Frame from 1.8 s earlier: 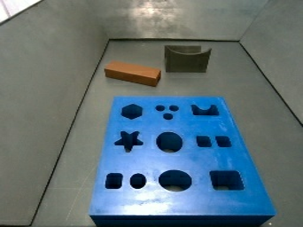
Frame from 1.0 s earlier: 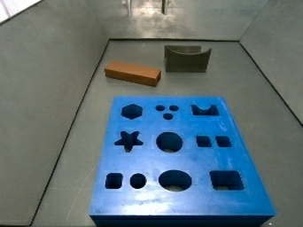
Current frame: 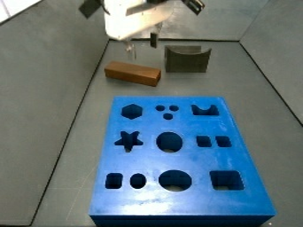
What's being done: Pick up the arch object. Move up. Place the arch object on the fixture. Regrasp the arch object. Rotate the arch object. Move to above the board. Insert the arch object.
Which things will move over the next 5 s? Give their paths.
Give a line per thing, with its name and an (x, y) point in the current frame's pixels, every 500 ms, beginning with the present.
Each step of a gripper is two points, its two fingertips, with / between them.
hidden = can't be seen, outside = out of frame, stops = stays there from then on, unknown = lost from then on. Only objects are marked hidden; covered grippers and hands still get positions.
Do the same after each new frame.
brown arch block: (133, 73) (133, 73) (135, 73) (136, 73) (137, 71) (138, 69) (138, 50) (137, 30) (136, 11) (155, 4) (173, 0)
gripper: (154, 48)/(135, 59) (152, 64)/(137, 77) (150, 75)/(143, 81) (151, 75)/(144, 81) (152, 75)/(145, 82) (153, 71)/(146, 77) (154, 58)/(146, 64) (155, 38)/(147, 44) (154, 14)/(146, 18) (167, 2)/(156, 6) outside/(167, 1)

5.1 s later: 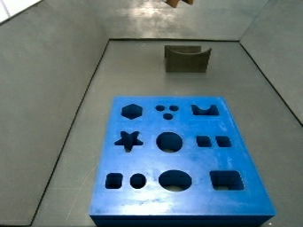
brown arch block: (176, 0) (186, 0) (192, 4) (191, 9) (190, 13) (190, 25) (189, 38) (189, 46) stops
gripper: outside/(169, 1) outside/(179, 0) (203, 9)/(187, 11) (203, 10)/(187, 10) (203, 9)/(187, 9) (202, 12)/(186, 12) (198, 38)/(184, 37) (207, 44)/(176, 44) (213, 19)/(179, 19) outside outside

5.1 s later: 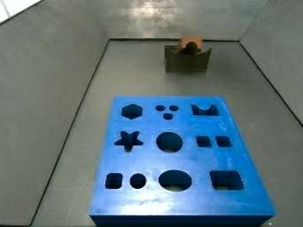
brown arch block: (189, 46) (189, 46) (189, 46) (189, 46) (189, 46) (189, 46) (189, 46) (189, 46) (188, 45) (180, 26) (167, 4)
gripper: outside outside outside outside outside outside (215, 3)/(181, 1) (209, 29)/(178, 28) (200, 47)/(183, 46) (189, 27)/(176, 27) outside

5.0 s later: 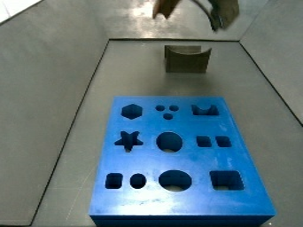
brown arch block: (167, 4) (145, 0) (142, 1) (142, 3) (141, 8) (136, 10) stops

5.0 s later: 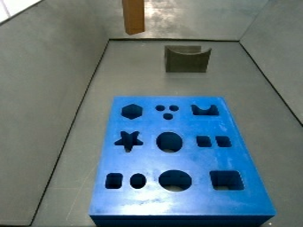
brown arch block: (134, 10) (133, 12) (132, 14) (133, 25) (133, 39) (134, 41) stops
gripper: outside outside outside (126, 9)/(141, 9) (128, 30)/(141, 30) (128, 30)/(142, 30) (122, 30)/(148, 31) (119, 15)/(151, 14) (116, 2)/outside (117, 3)/outside (120, 5)/outside

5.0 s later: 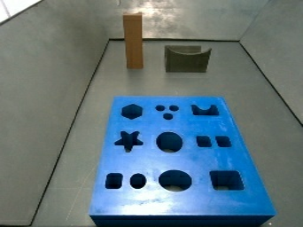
brown arch block: (134, 41) (134, 41) (134, 41) (134, 41) (134, 41) (134, 41) (134, 41) (134, 41) (133, 38) (132, 34) (131, 26)
gripper: (120, 5)/outside (125, 6)/outside (131, 6)/outside (137, 6)/outside (143, 5)/outside (147, 4)/outside (149, 2)/(117, 1) (149, 3)/(116, 2) (149, 22)/(117, 21) (141, 33)/(127, 33) (139, 14)/(125, 13)

